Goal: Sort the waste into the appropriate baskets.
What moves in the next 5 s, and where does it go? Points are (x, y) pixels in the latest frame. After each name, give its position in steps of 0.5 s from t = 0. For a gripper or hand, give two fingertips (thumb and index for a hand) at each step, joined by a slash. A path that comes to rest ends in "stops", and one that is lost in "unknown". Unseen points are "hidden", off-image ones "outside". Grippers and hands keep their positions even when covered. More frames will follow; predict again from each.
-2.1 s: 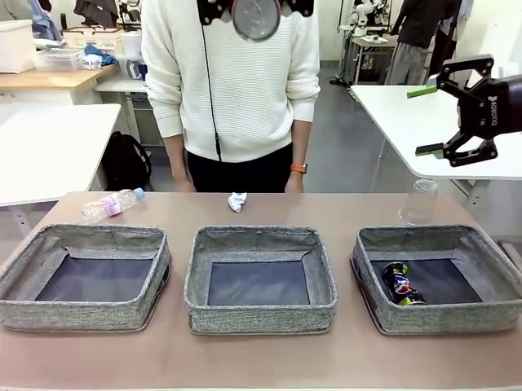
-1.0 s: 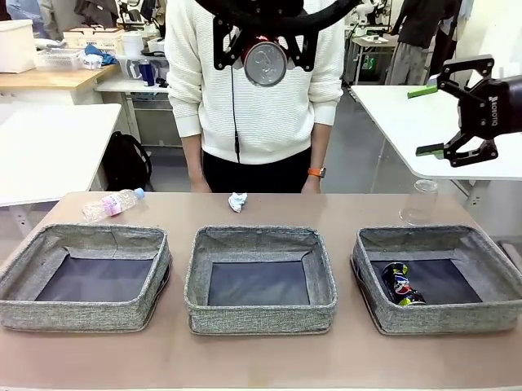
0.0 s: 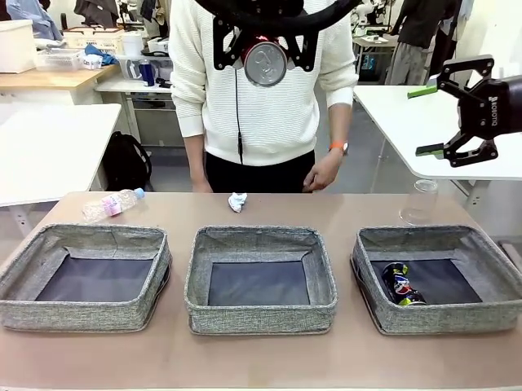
crushed red soda can: (264, 61) (264, 61) (264, 61) (295, 102) (384, 195) (428, 218) (440, 221) (438, 220) (462, 264) (475, 279) (474, 279)
hand on the right: (306, 185)/(305, 191) (356, 172)/(383, 194) (364, 175)/(400, 199) (365, 174)/(401, 198) (367, 174)/(403, 198) (369, 173)/(406, 198) (372, 175)/(409, 199) (370, 174)/(406, 198) (372, 174)/(408, 197) (371, 170)/(403, 194) (318, 173)/(316, 181)
robot's left gripper: (264, 94)/(264, 94) (264, 94)/(264, 94) (264, 94)/(264, 94) (294, 125)/(294, 125) (386, 208)/(386, 208) (430, 224)/(430, 224) (453, 226)/(426, 230) (461, 219)/(417, 225) (464, 216)/(414, 224) (463, 210)/(410, 218) (385, 174)/(331, 178)
robot's right gripper: (416, 150)/(408, 96) (416, 150)/(408, 96) (416, 150)/(408, 96) (463, 162)/(454, 110) outside outside outside outside outside outside outside

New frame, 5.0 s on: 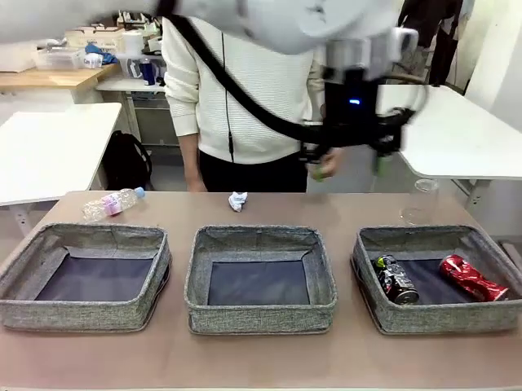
hand on the left: (207, 200)/(201, 212) (196, 204)/(190, 214) (196, 203)/(190, 214) (196, 203)/(190, 214) (202, 202)/(196, 212) (212, 199)/(206, 210) (212, 192)/(203, 203) (198, 178)/(180, 187) (184, 164)/(157, 172) (176, 159)/(146, 169) (175, 160)/(146, 172)
hand on the right: (318, 173)/(316, 181) (292, 204)/(298, 216) (293, 204)/(299, 215) (294, 203)/(300, 215) (297, 203)/(303, 214) (302, 202)/(308, 214) (305, 202)/(311, 214) stops
robot's left gripper: (385, 174)/(331, 178) (275, 164)/(226, 185) (180, 149)/(153, 189) (99, 100)/(110, 153) (89, 112)/(107, 167) (89, 115)/(107, 169) (89, 113)/(107, 168) (89, 113)/(107, 168) (89, 113)/(107, 168) (89, 113)/(107, 168) (98, 124)/(110, 175)
robot's right gripper: outside (446, 183)/(428, 134) (393, 162)/(384, 103) (385, 145)/(382, 85) (422, 138)/(424, 77) (421, 143)/(422, 83) stops

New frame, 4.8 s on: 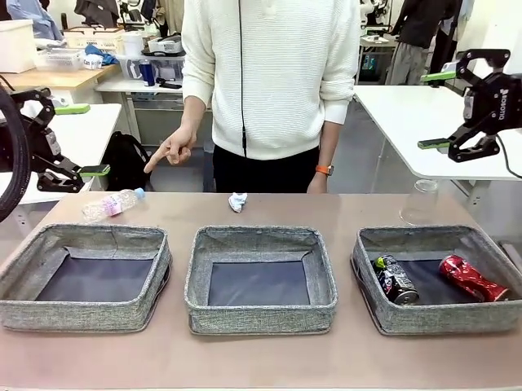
clear plastic bottle with blue cap: (112, 205) (112, 205) (112, 205) (112, 205) (112, 205) (112, 205) (112, 205) (112, 204) (112, 204) (108, 197) (98, 181)
hand on the left: (175, 160)/(145, 172) (175, 160)/(146, 171) (176, 161)/(147, 170) (176, 161)/(147, 171) (177, 162)/(147, 172) (177, 162)/(148, 173) (178, 163)/(149, 174) (178, 164)/(149, 175) (178, 165)/(149, 176) (178, 166)/(150, 176) (184, 167)/(166, 176)
robot's left gripper: (89, 114)/(107, 168) (117, 162)/(106, 192) (94, 188)/(64, 184) (95, 190)/(64, 185) (101, 185)/(82, 169) (111, 198)/(98, 182) (116, 208)/(104, 194) (115, 209)/(110, 203) (113, 207)/(111, 205) (112, 205)/(109, 202) (107, 189)/(102, 187)

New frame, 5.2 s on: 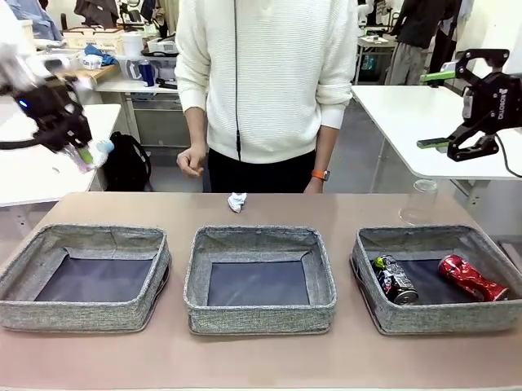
clear plastic bottle with blue cap: (82, 159) (74, 156) (85, 152) (133, 86) (183, 51) (213, 33) (235, 37) (246, 49) stops
hand on the left: (196, 169)/(199, 175) (200, 201)/(194, 212) (201, 201)/(195, 212) (198, 201)/(193, 212) (199, 202)/(193, 213) (198, 203)/(192, 214) (197, 204)/(191, 214) (199, 203)/(194, 214) (211, 201)/(205, 213) (212, 198)/(207, 209) (225, 183)/(217, 195)
hand on the right: (303, 205)/(308, 217) (291, 204)/(297, 215) (289, 201)/(294, 213) (289, 198)/(295, 209) (289, 198)/(295, 209) (291, 197)/(296, 208) (291, 199)/(297, 210) (293, 202)/(299, 214) (301, 203)/(307, 214) stops
robot's left gripper: (94, 168)/(87, 169) (85, 160)/(76, 162) (95, 153)/(86, 157) (154, 80)/(141, 86) (214, 57)/(199, 61) (246, 36)/(231, 41) (260, 60)/(245, 64) stops

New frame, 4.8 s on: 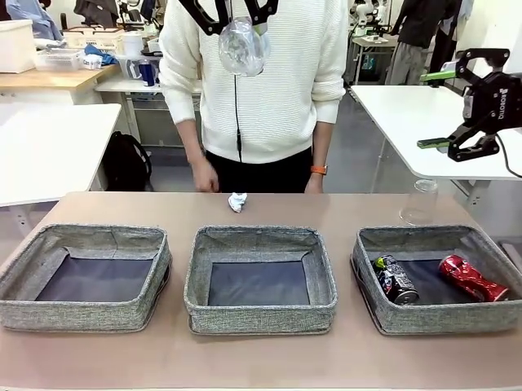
clear plastic bottle with blue cap: (245, 46) (245, 46) (245, 46) (257, 90) (264, 173) (263, 236) (267, 261) (274, 278) (280, 281) (277, 280) (275, 279)
hand on the left: (216, 190)/(210, 196) (239, 174)/(227, 192) (249, 167)/(234, 191) (251, 167)/(235, 191) (250, 168)/(235, 192) (248, 169)/(233, 193) (248, 169)/(233, 193) (248, 168)/(233, 191) (241, 161)/(227, 178) (222, 172)/(211, 182) (204, 202)/(198, 212)
hand on the right: (304, 203)/(310, 214) (306, 202)/(312, 213) (307, 202)/(313, 214) (309, 203)/(315, 214) (311, 204)/(316, 215) (311, 204)/(317, 216) (311, 204)/(317, 216) (311, 204)/(316, 216) (309, 204)/(315, 216) (300, 204)/(306, 215) (289, 203)/(294, 215)
robot's left gripper: (263, 58)/(248, 62) (263, 58)/(248, 62) (263, 58)/(248, 62) (268, 77)/(254, 81) (284, 188)/(272, 190) (267, 221)/(256, 222) (288, 212)/(246, 216) (287, 212)/(246, 216) (308, 200)/(260, 205) (253, 116)/(212, 141) (120, 101)/(109, 148)

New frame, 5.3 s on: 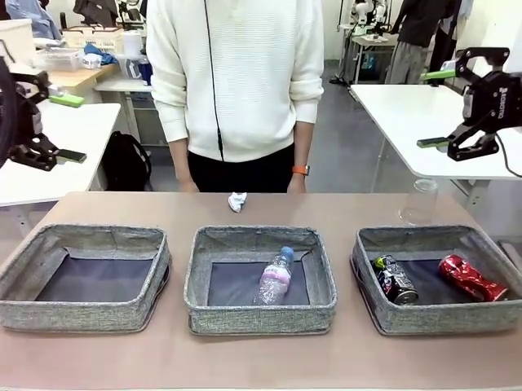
hand on the left: (200, 203)/(194, 213) (205, 202)/(199, 213) (211, 202)/(205, 213) (215, 201)/(209, 213) stops
hand on the right: (287, 204)/(293, 215) (293, 204)/(299, 216) (300, 205)/(305, 216) (305, 202)/(312, 211) (323, 178)/(330, 183) (351, 158)/(367, 165) (362, 158)/(400, 165) stops
robot's left gripper: (83, 109)/(86, 158) (105, 101)/(101, 149) stops
robot's right gripper: (420, 142)/(421, 82) (420, 142)/(421, 82) (420, 142)/(421, 82) (420, 142)/(421, 82) (420, 142)/(421, 82) (420, 142)/(421, 82) (420, 142)/(421, 82) (423, 163)/(417, 111) (514, 218)/(515, 208) outside outside

